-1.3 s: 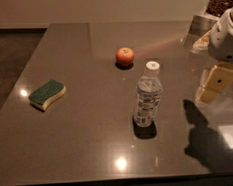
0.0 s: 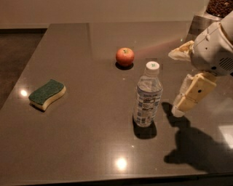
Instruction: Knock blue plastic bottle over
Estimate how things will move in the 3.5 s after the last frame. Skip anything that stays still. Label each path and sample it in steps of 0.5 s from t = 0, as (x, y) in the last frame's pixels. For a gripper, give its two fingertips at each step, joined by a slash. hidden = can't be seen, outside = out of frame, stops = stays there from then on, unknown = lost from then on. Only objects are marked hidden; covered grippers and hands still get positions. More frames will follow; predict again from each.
clear plastic bottle with blue label: (148, 96) (148, 96) (147, 96) (146, 93) (148, 89) (151, 89) (154, 89) (153, 91)
robot gripper: (176, 113)/(170, 55) (162, 119)/(159, 62) (150, 112)/(153, 72) (142, 101)/(149, 75) (142, 98)/(146, 72) (146, 98)/(146, 73) (151, 98)/(150, 76) (150, 100)/(149, 79)

